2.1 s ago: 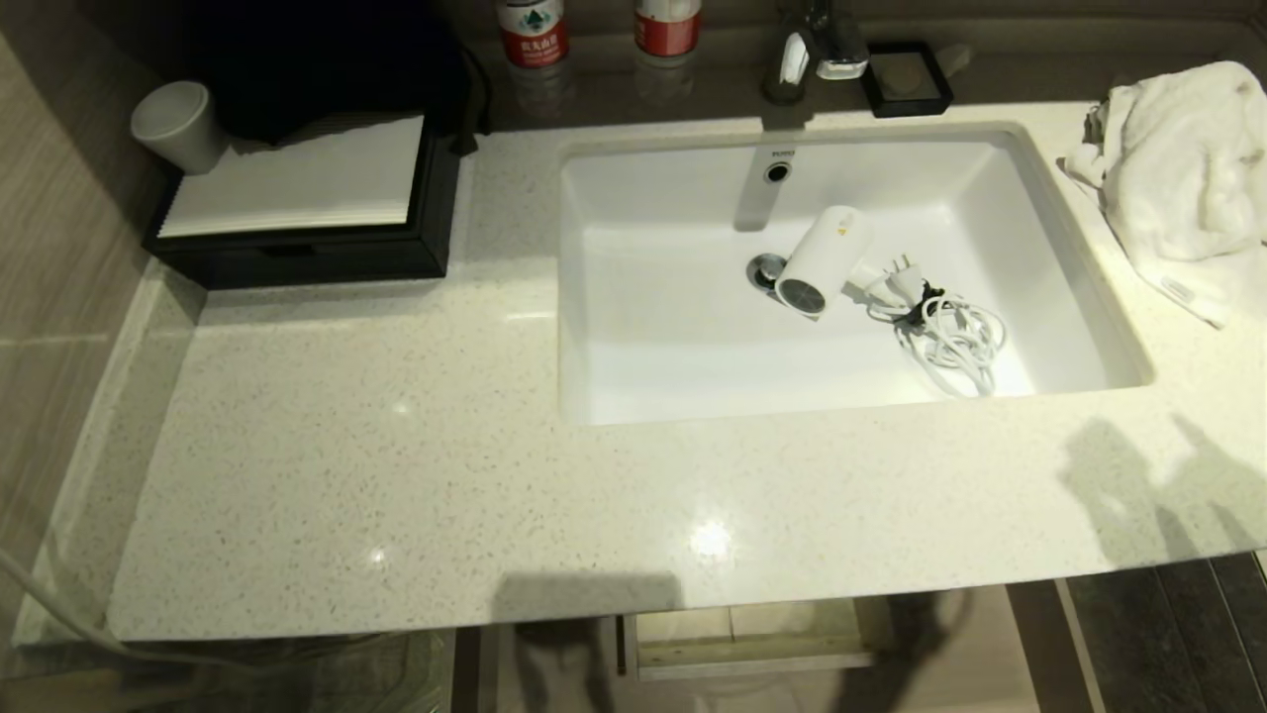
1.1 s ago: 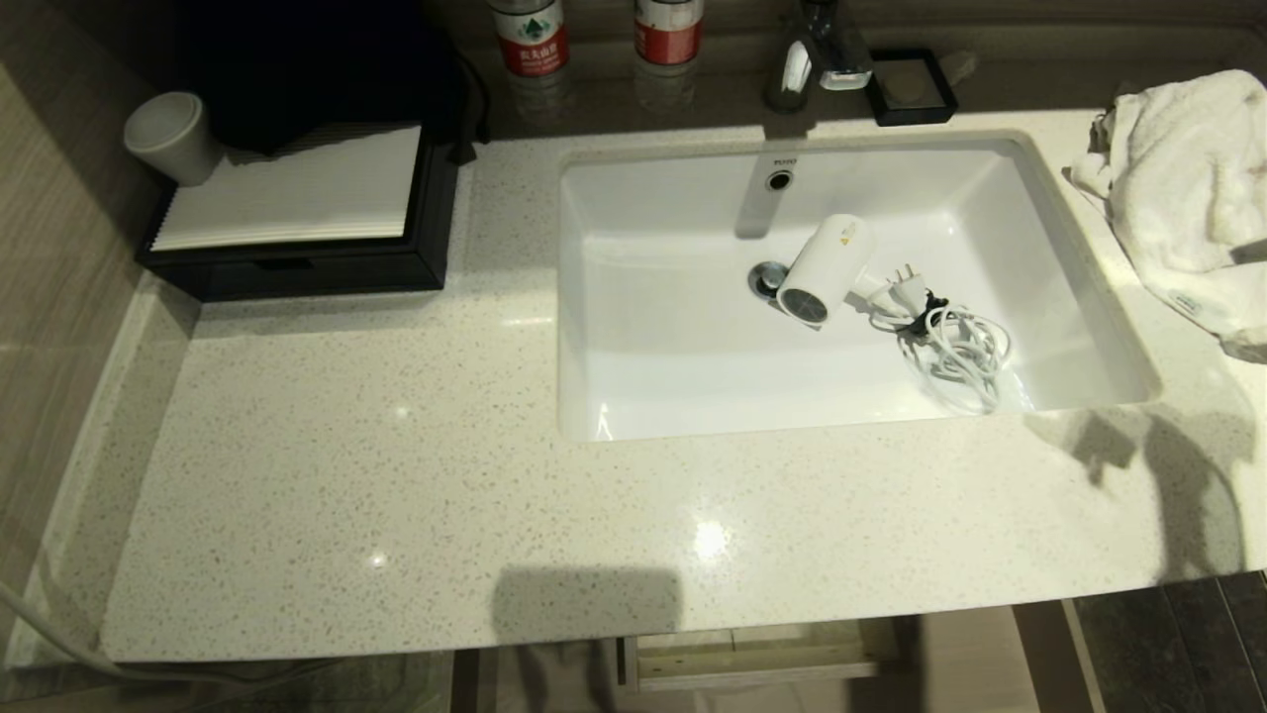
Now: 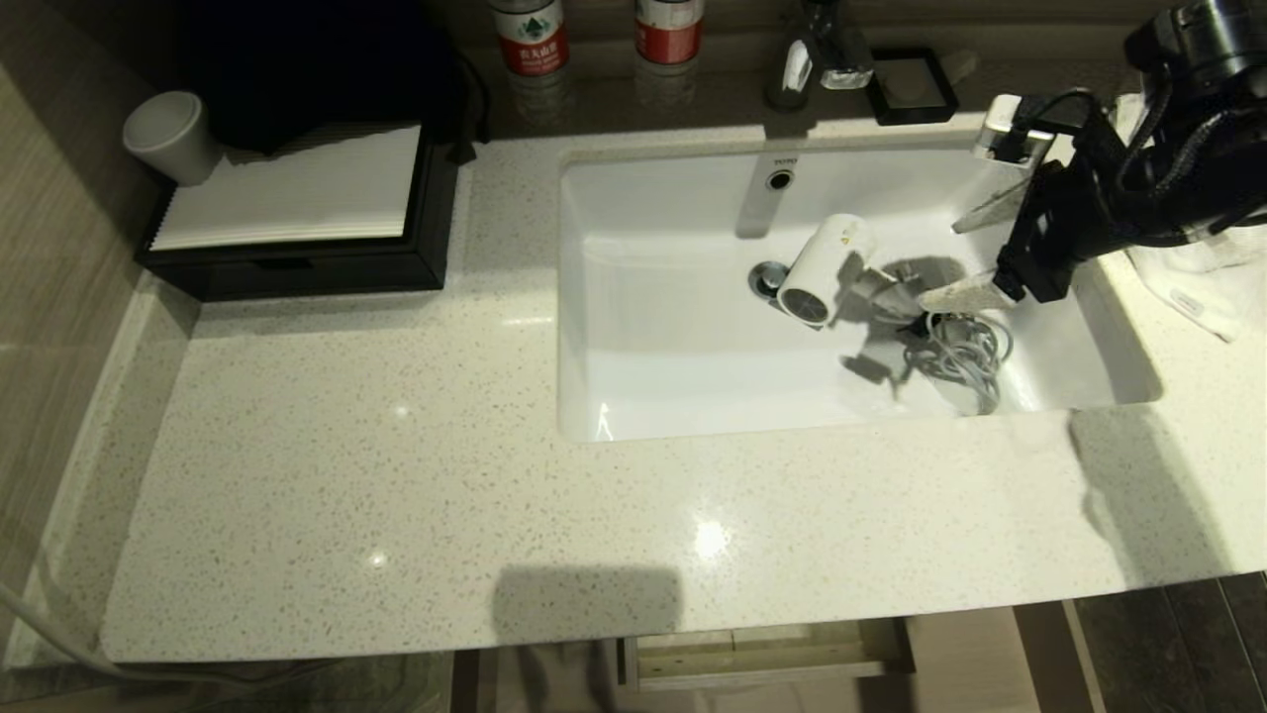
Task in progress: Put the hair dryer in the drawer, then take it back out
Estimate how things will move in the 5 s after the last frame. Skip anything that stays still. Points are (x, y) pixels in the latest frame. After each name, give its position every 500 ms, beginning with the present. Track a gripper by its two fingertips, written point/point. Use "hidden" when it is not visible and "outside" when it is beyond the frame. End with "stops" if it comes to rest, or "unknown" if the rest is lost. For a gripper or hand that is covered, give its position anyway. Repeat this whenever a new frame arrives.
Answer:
white hair dryer with cord: (857, 289) (857, 289) (857, 289) (836, 282) (827, 279) (826, 279) (826, 279) (826, 285) (821, 294) (820, 299) (835, 297)
robot's right gripper: (921, 308)/(954, 229) (910, 320)/(949, 243) (886, 339)/(928, 271) (845, 340)/(889, 276) (847, 330)/(886, 260) (839, 309)/(877, 236) (838, 320)/(872, 245) (831, 338)/(863, 266) (834, 330)/(856, 282) (844, 310)/(854, 289) (862, 294)/(873, 273)

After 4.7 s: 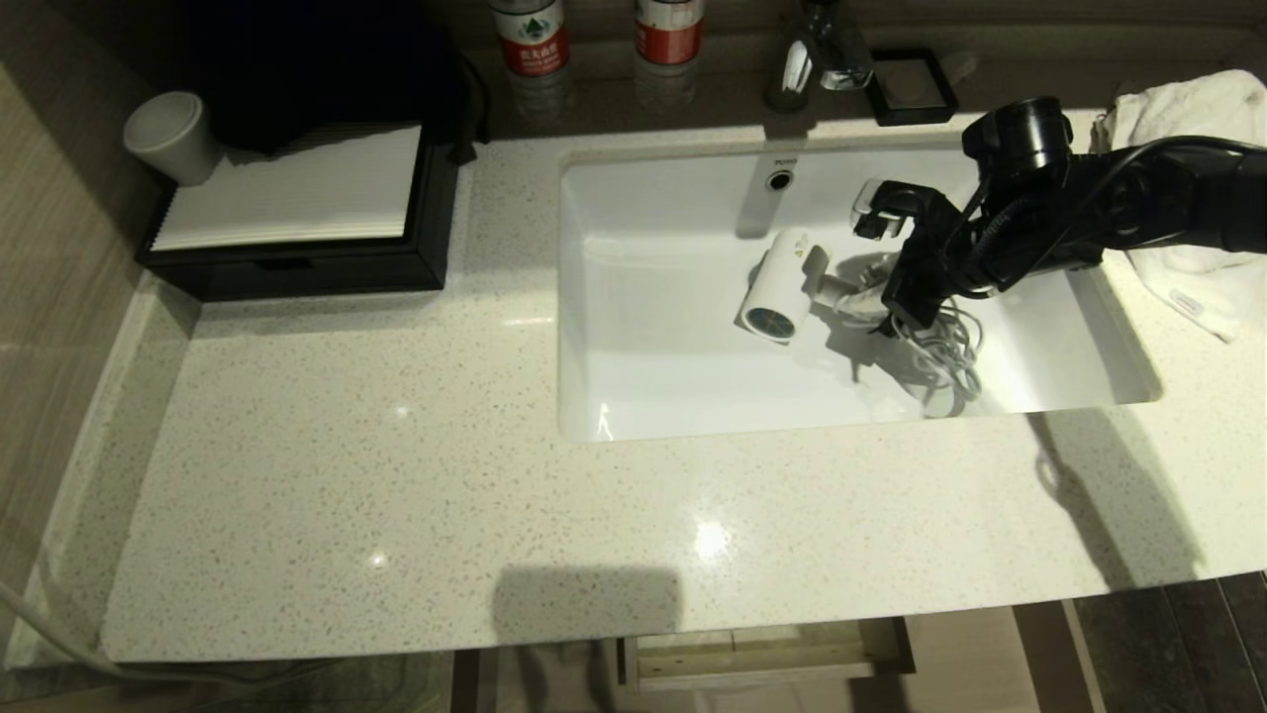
white hair dryer with cord: (822, 299) (848, 295) (874, 293) (895, 289) (910, 277) (938, 253) (986, 236) (1059, 236) (1131, 236) (1183, 239) (1193, 248)
robot's right gripper: (850, 303)/(860, 282) (876, 288)/(887, 267) (899, 283)/(910, 261) (912, 270)/(924, 247) (927, 257)/(940, 233) (958, 233)/(972, 207) (1008, 202)/(1025, 173) (1089, 180)/(1110, 147) (1206, 195)/(1233, 159) outside outside

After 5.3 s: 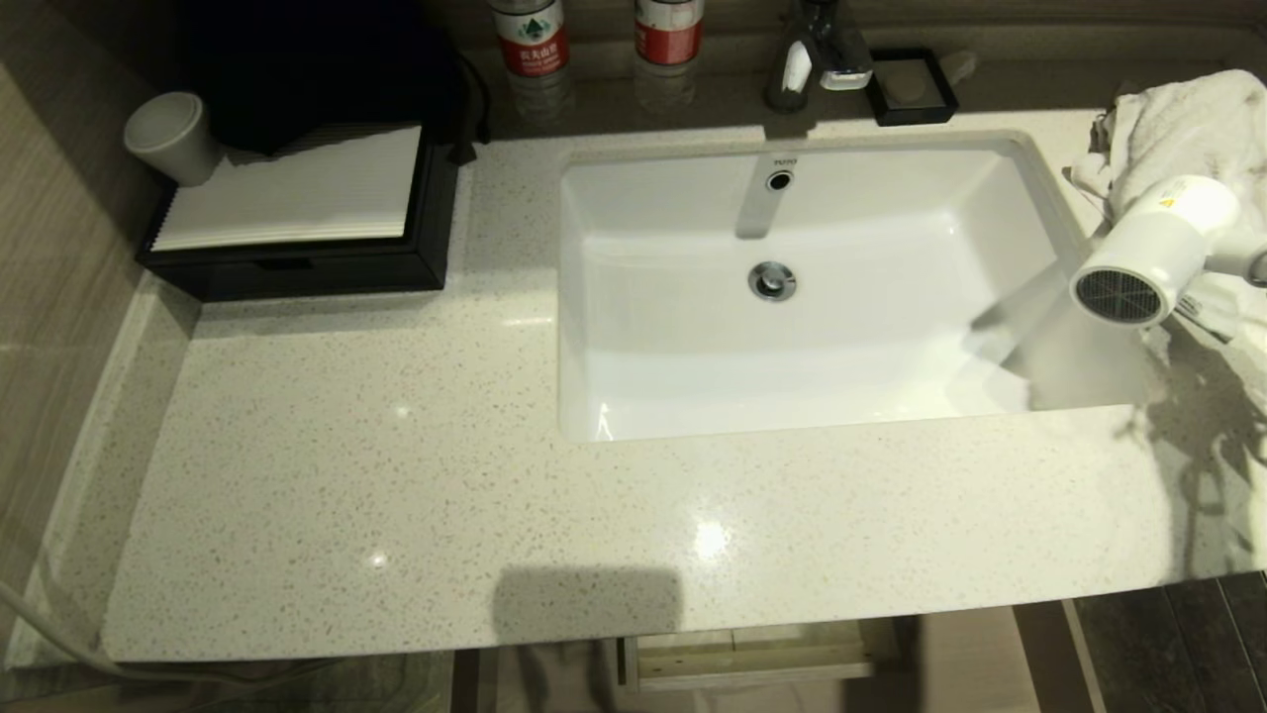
white hair dryer with cord: (1200, 254) (1204, 256) (1208, 257) (1204, 260) (1204, 261) (1204, 261) (1204, 261) (1204, 261) (1204, 261) (1178, 226) (1141, 170)
wooden vanity drawer: (766, 687) (766, 687) (766, 687) (766, 687) (766, 687) (766, 687) (766, 687) (766, 687) (766, 687) (765, 653) (761, 607)

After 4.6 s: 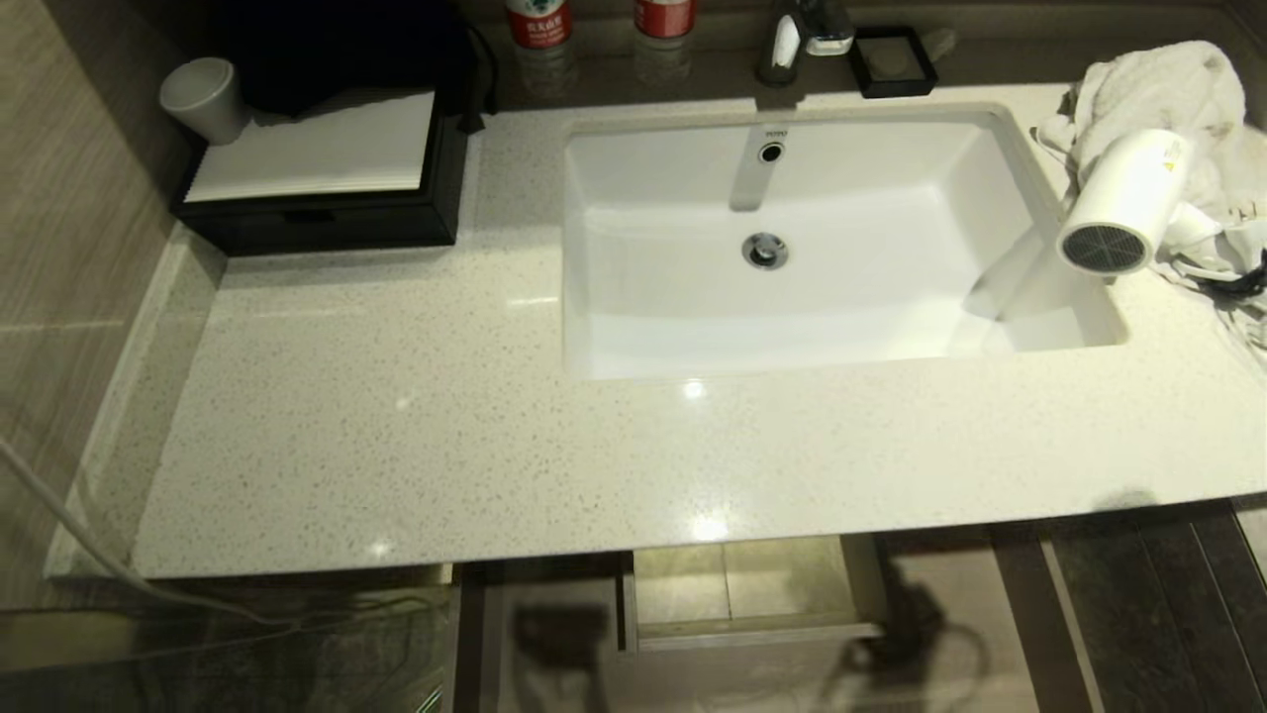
white hair dryer with cord: (1172, 218) (1133, 158) (1098, 107) (1067, 61) (1050, 27) (1045, 8) hidden hidden hidden hidden hidden
wooden vanity drawer: (764, 646) (760, 597) (756, 553) (751, 509) (748, 474) (750, 454) (755, 448) (759, 443) (766, 436) (779, 427) (788, 444)

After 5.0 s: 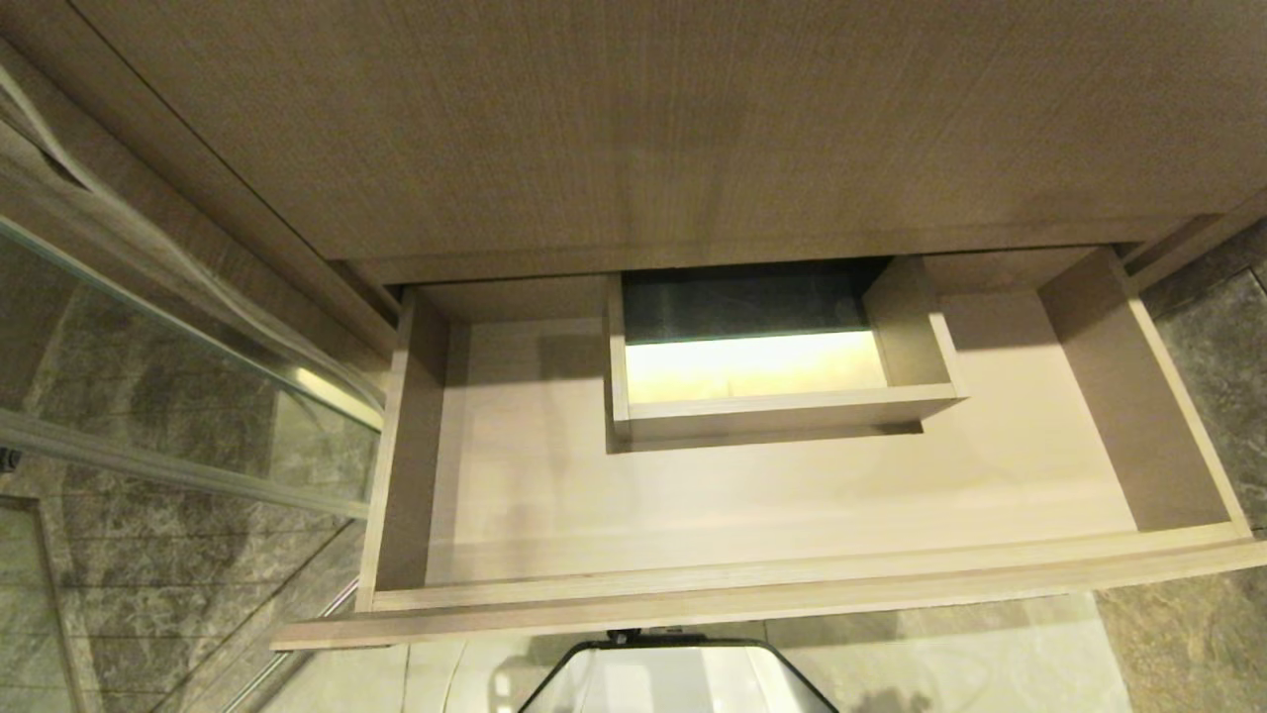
wooden vanity drawer: (788, 444) (796, 460) (800, 469) (800, 469) (800, 469) (800, 469) (800, 469) (797, 462) (790, 414) (779, 356) (768, 298)
robot's right gripper: outside outside outside outside outside outside outside outside (1235, 574)/(1237, 573) (1144, 410)/(1146, 409) (1163, 410)/(1164, 408)

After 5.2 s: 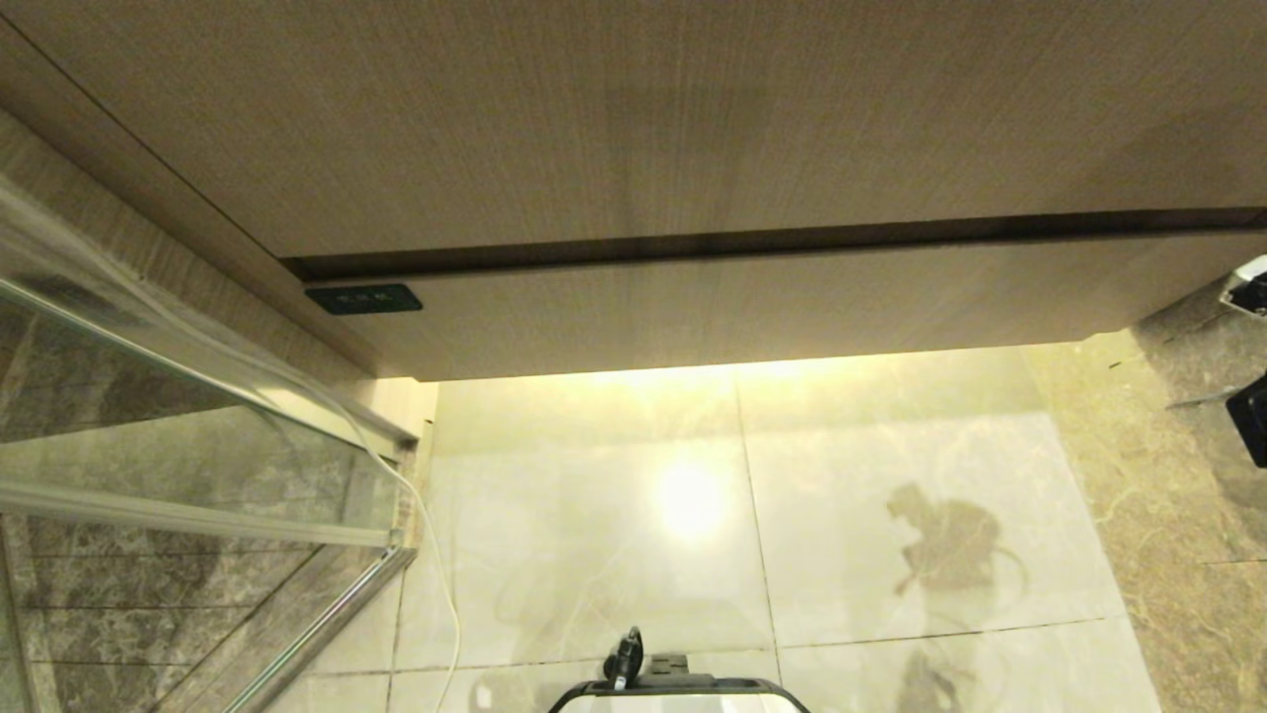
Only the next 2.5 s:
robot's right gripper: (1178, 417)/(1180, 416) outside outside outside outside outside

